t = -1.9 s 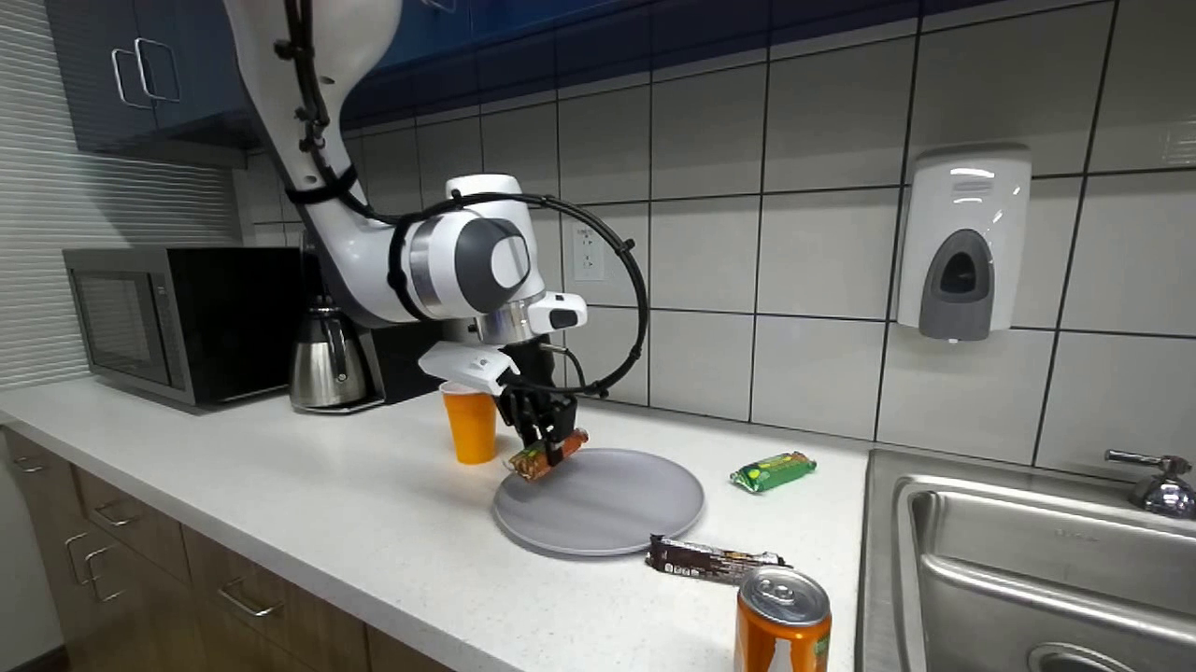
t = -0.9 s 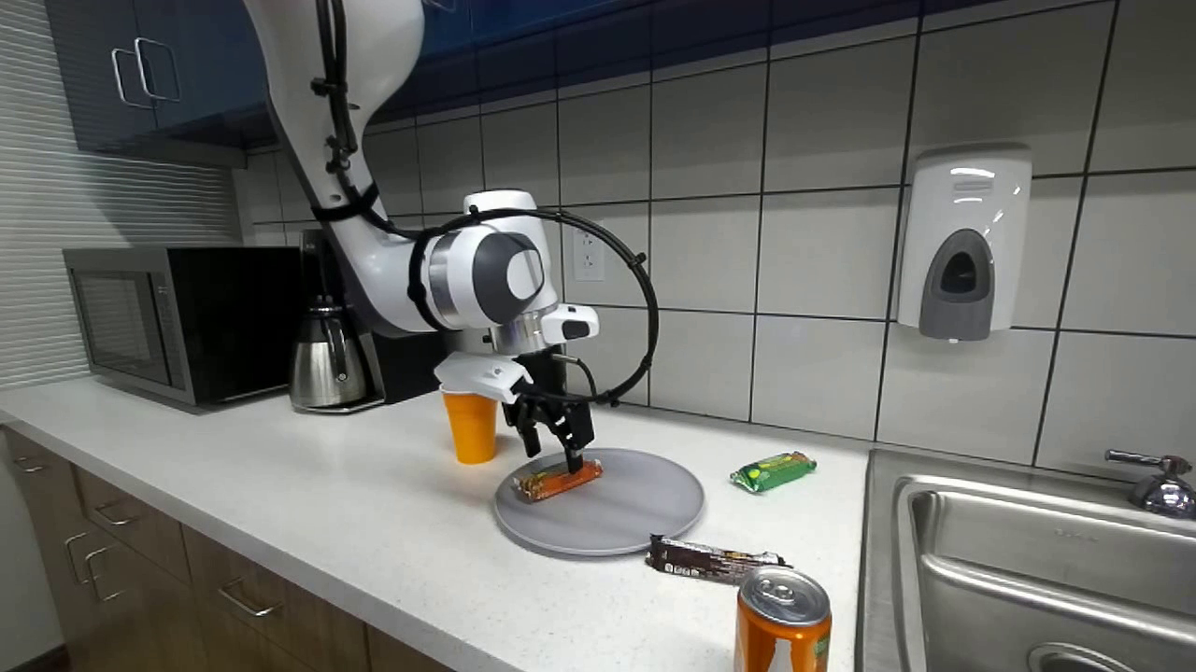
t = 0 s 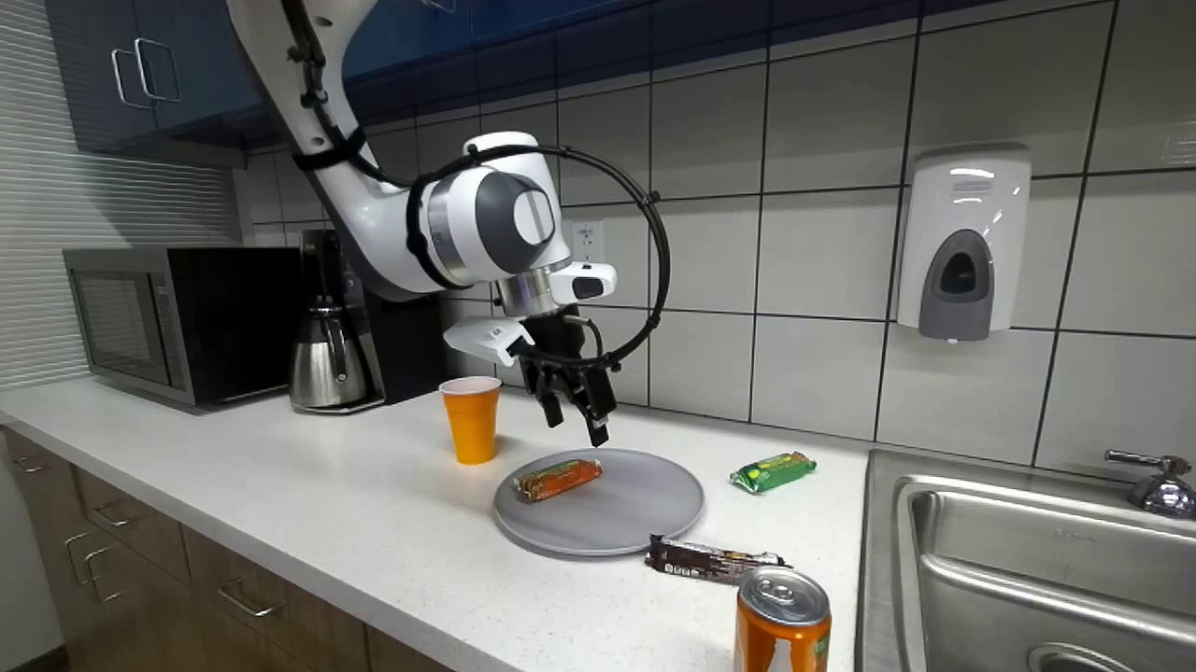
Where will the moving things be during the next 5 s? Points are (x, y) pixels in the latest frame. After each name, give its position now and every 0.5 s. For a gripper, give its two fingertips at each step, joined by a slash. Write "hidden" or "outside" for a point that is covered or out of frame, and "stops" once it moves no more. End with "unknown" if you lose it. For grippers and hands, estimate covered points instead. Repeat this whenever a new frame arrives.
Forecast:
dark brown snack bar: (716, 562) (716, 562) (716, 562) (716, 562) (716, 562) (716, 562) (716, 562) (716, 562) (716, 562) (715, 556) (704, 535)
gripper: (600, 441)/(556, 426) (603, 440)/(565, 422) (630, 451)/(594, 429) (672, 477)/(634, 447) (701, 510)/(663, 473) (708, 532)/(678, 490) (719, 551)/(695, 506) (735, 578)/(713, 531) (742, 595)/(724, 553) (743, 585)/(735, 568) (734, 557)/(727, 543)

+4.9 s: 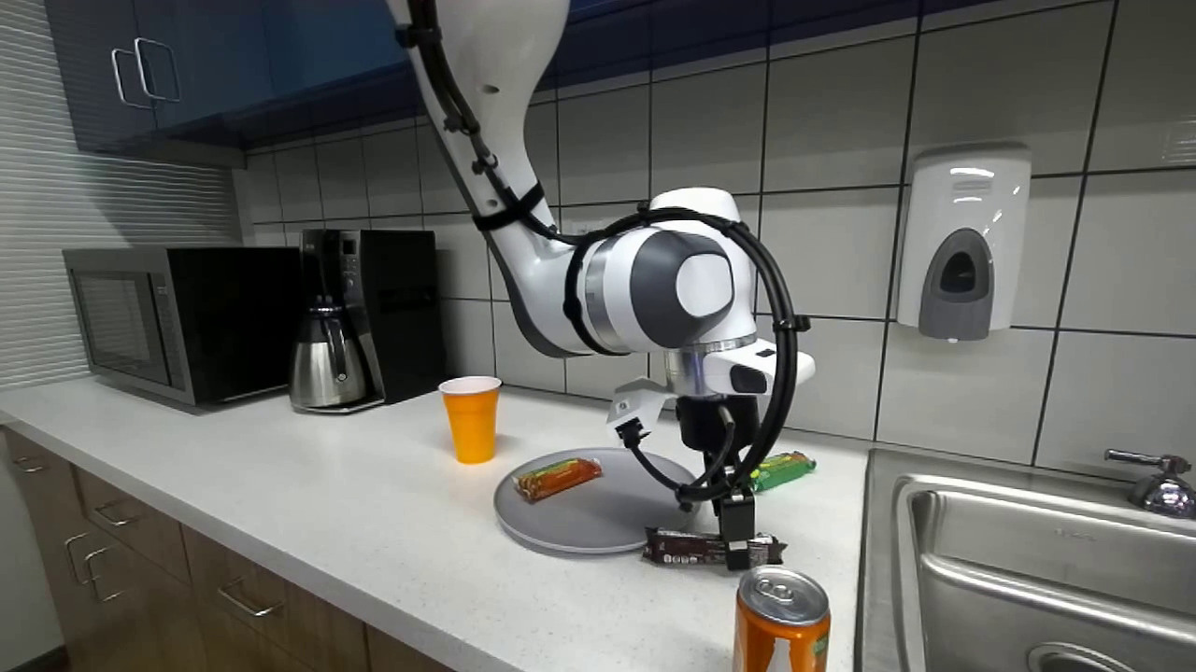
dark brown snack bar: (714, 549) (677, 496) (635, 464) (590, 462) (565, 469) (568, 473) (570, 473) (566, 476) (566, 496) stops
gripper: (739, 570)/(732, 555) (705, 513)/(700, 502) (661, 474)/(654, 466) (613, 474)/(607, 468) (589, 478)/(581, 473) (592, 480)/(583, 476) (599, 478)/(588, 476) (593, 480)/(582, 478) (601, 477)/(576, 474) (612, 455)/(575, 450) (626, 426)/(591, 418)

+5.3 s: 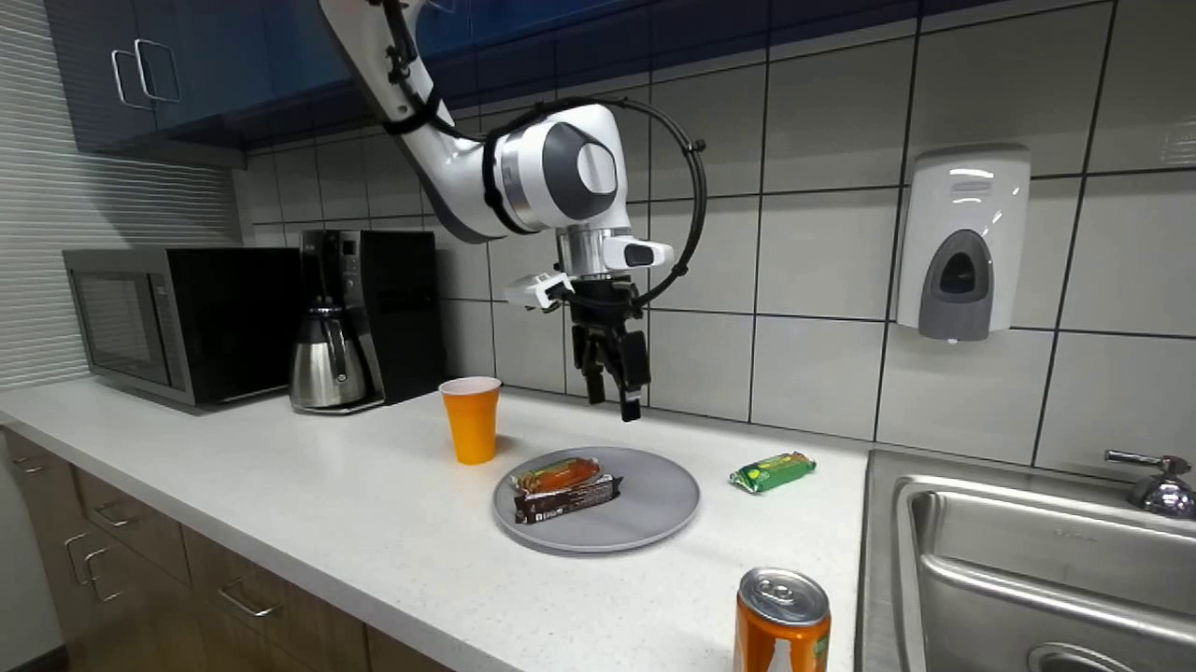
gripper: (633, 419)/(598, 405) (665, 422)/(623, 401) (705, 425)/(653, 404) (725, 433)/(671, 412) (733, 433)/(679, 413) (733, 434)/(679, 414) (733, 450)/(679, 429) (748, 460)/(696, 439) (768, 463)/(717, 442) (778, 465)/(729, 445) (787, 473)/(738, 452)

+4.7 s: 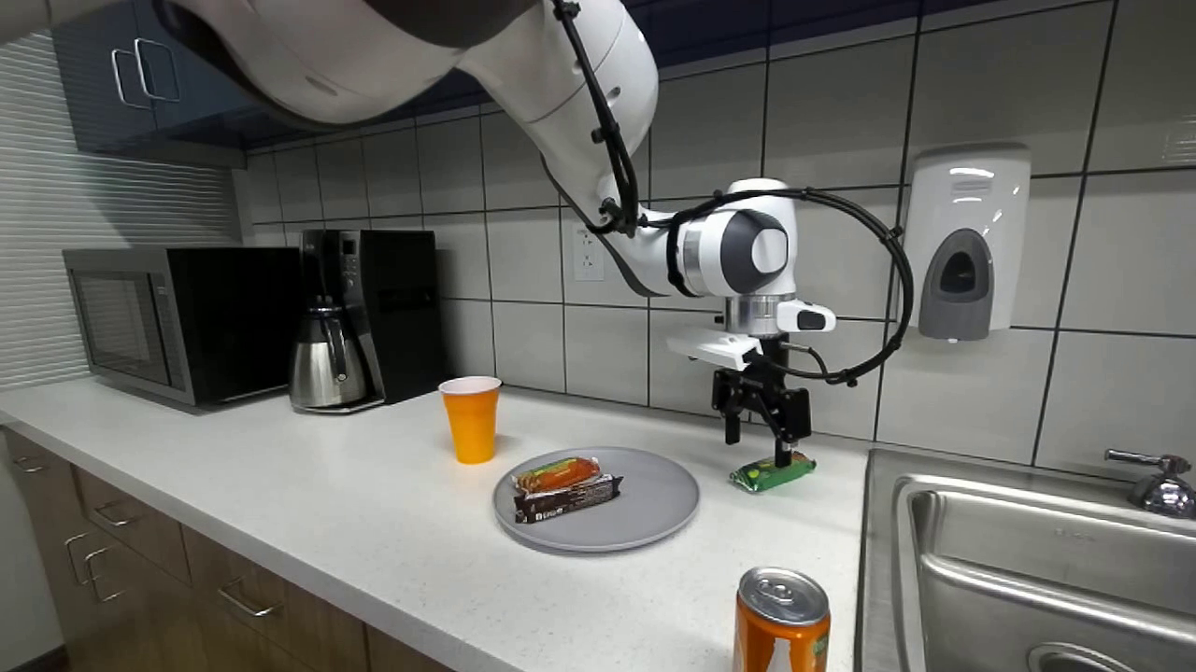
green snack bar: (772, 472) (772, 472) (772, 472) (778, 474) (779, 467) (770, 449) (747, 444) (712, 439) (682, 444) (647, 476) (621, 504)
gripper: (784, 469)/(734, 448) (787, 477)/(738, 456) (792, 484)/(744, 464) (786, 488)/(762, 477) (786, 479)/(764, 470) (779, 462)/(757, 453) (754, 455)/(733, 447) (720, 449)/(700, 441) (686, 455)/(667, 446) (647, 487)/(628, 476) (619, 516)/(600, 503)

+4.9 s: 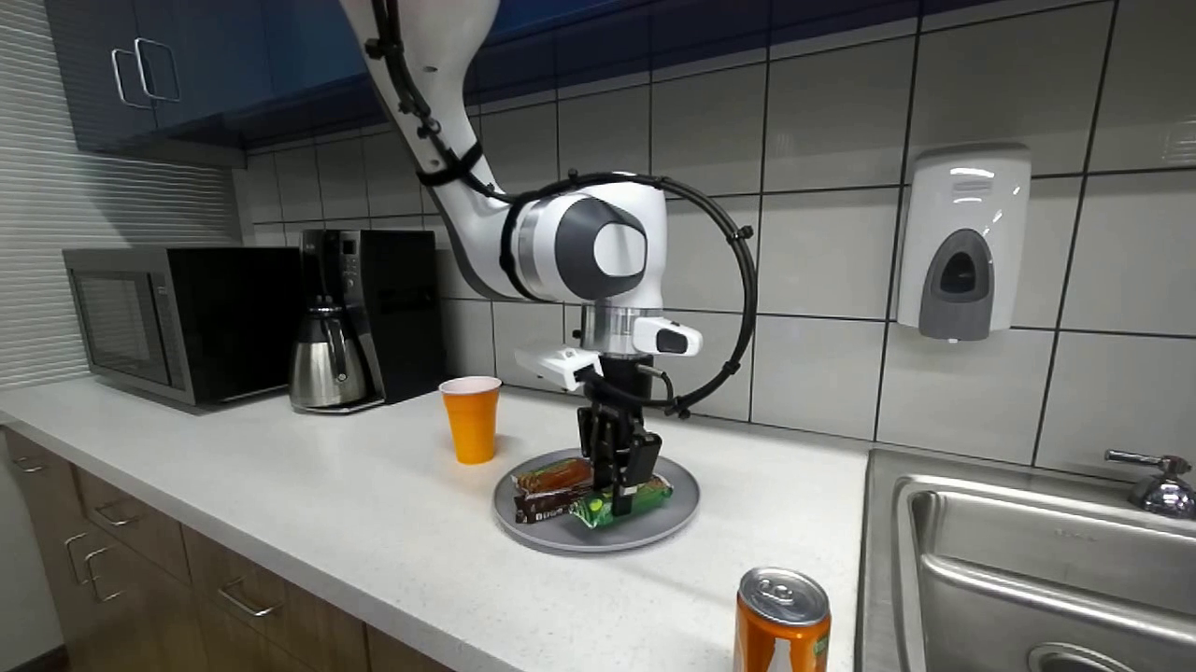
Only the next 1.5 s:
gripper: (621, 514)/(602, 501) (620, 518)/(585, 493) (618, 484)/(572, 460) (596, 460)/(544, 442)

